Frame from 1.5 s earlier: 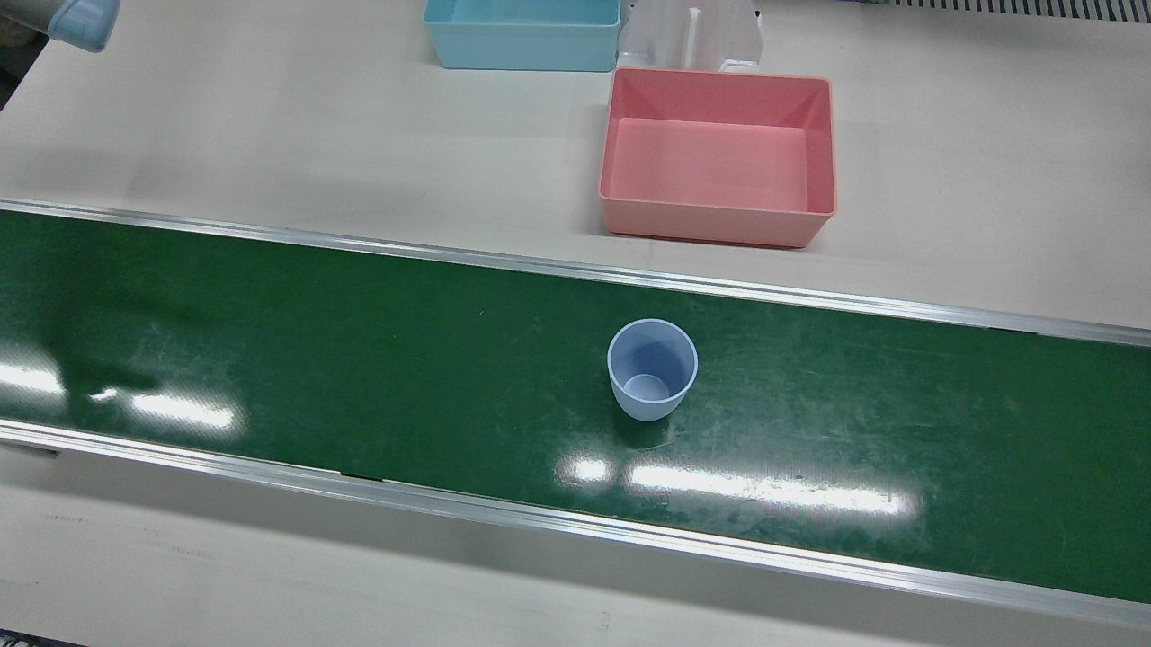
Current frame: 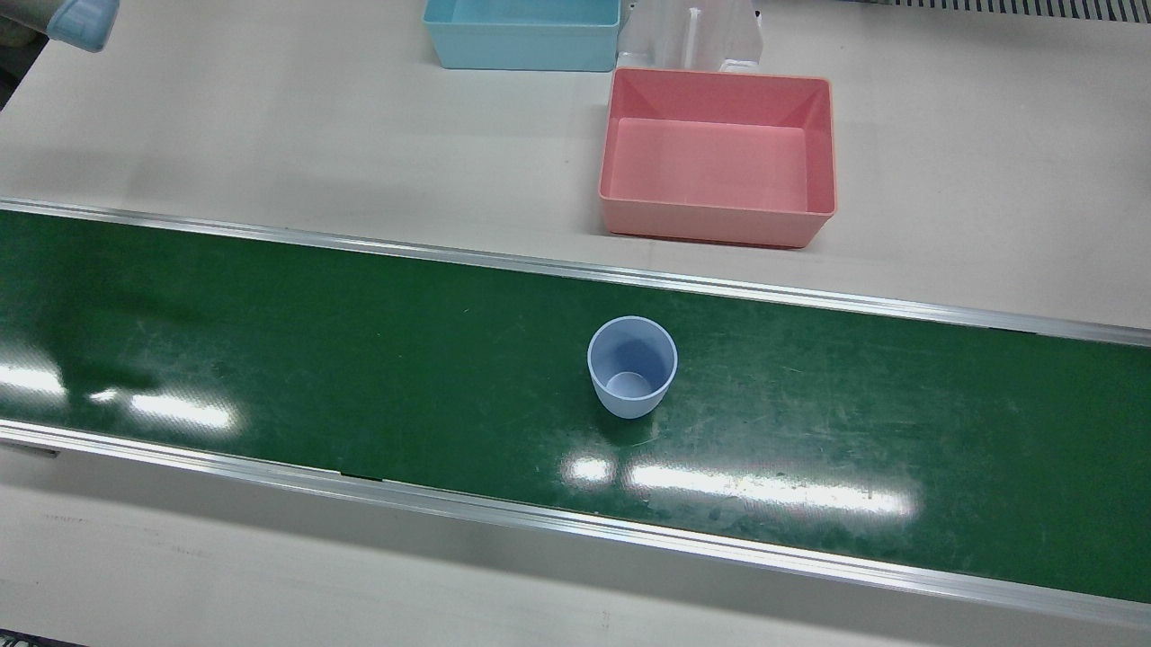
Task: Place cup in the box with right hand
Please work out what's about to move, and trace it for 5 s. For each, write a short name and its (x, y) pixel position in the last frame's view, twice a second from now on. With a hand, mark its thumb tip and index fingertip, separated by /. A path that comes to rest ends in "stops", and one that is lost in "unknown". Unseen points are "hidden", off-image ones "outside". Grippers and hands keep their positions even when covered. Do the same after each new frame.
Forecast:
light blue plastic cup: (631, 367) (625, 365) (619, 364) (613, 363) (605, 363) (600, 362) (595, 362) (589, 361) (582, 360) (576, 360) (567, 358)

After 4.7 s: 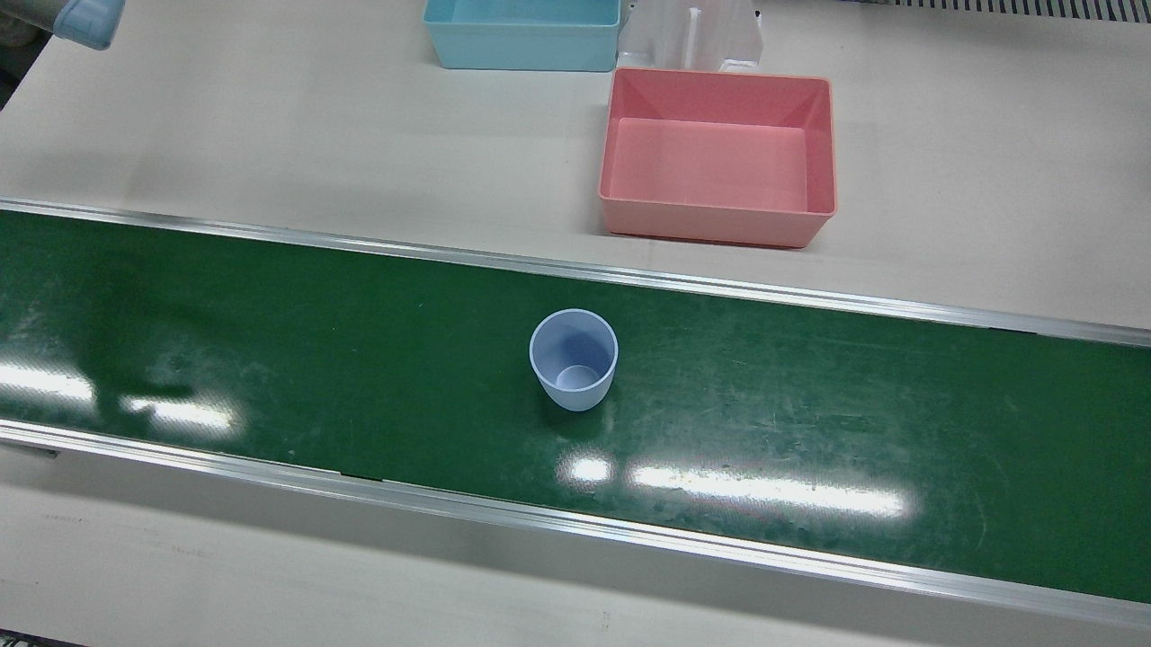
light blue plastic cup: (574, 359) (564, 358) (559, 357) (554, 356) (547, 355) (541, 354) (534, 354) (529, 353) (522, 352) (516, 351) (509, 350)
white five-fingered robot hand: outside outside outside outside outside outside (365, 220)/(340, 343) (387, 242)/(360, 360) (399, 252)/(366, 373) (406, 257)/(366, 384) (414, 262)/(367, 395)

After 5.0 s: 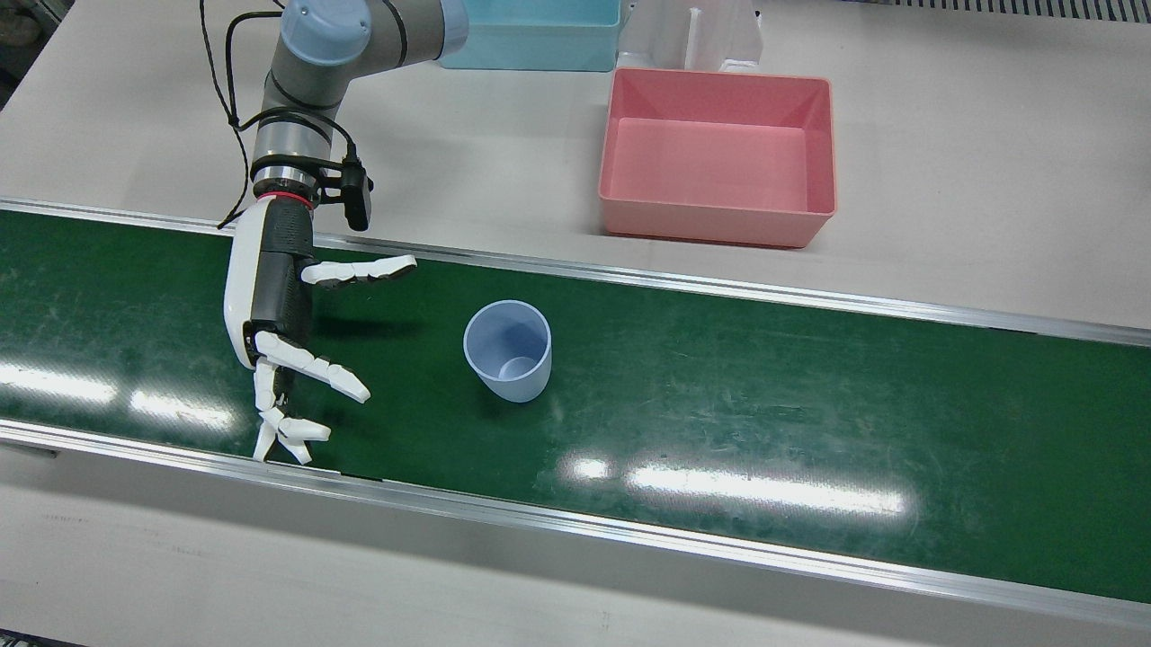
light blue plastic cup: (509, 350) (503, 349) (497, 348) (490, 348) (483, 347) (479, 346) (475, 346) (470, 345) (463, 344) (458, 343) (453, 343)
white five-fingered robot hand: (414, 262)/(367, 395) (415, 265)/(371, 393) (419, 267)/(378, 393) (427, 268)/(387, 397) (435, 270)/(397, 401) (444, 272)/(407, 404) (454, 273)/(418, 406) (464, 275)/(429, 407) (477, 272)/(445, 404) stops

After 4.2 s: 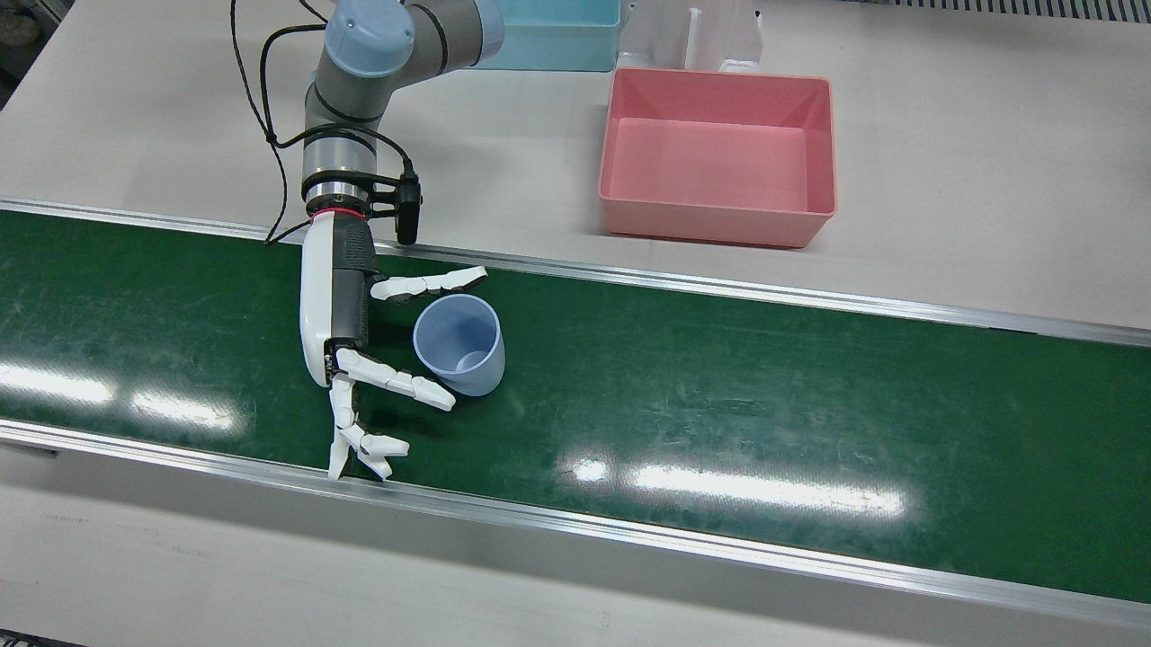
light blue plastic cup: (460, 343) (455, 343) (451, 342) (451, 336) (451, 330) (452, 322) (484, 285) (579, 199) (674, 114) (695, 93) (699, 91)
white five-fingered robot hand: (482, 271)/(451, 403) (484, 272)/(452, 403) (483, 275)/(453, 400) (468, 283)/(450, 387) (454, 292)/(448, 373) (443, 294)/(447, 359) (474, 258)/(483, 317) (569, 180)/(590, 222) (665, 102)/(697, 127) (687, 84)/(720, 105) (692, 81)/(725, 102)

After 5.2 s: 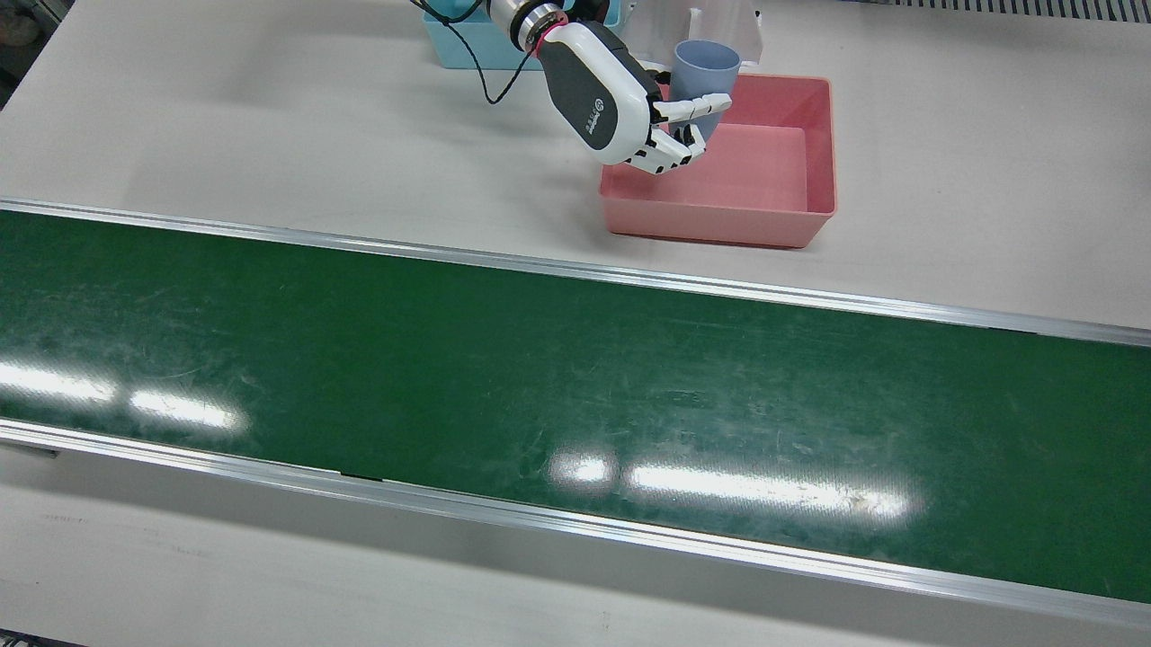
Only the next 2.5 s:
light blue plastic cup: (701, 90) (690, 102) (679, 114) (671, 122) stops
white five-fingered robot hand: (694, 79)/(728, 101) (658, 96)/(688, 109) (622, 112)/(647, 118) (539, 140)/(559, 144) (327, 201)/(341, 220) (115, 262)/(124, 296)

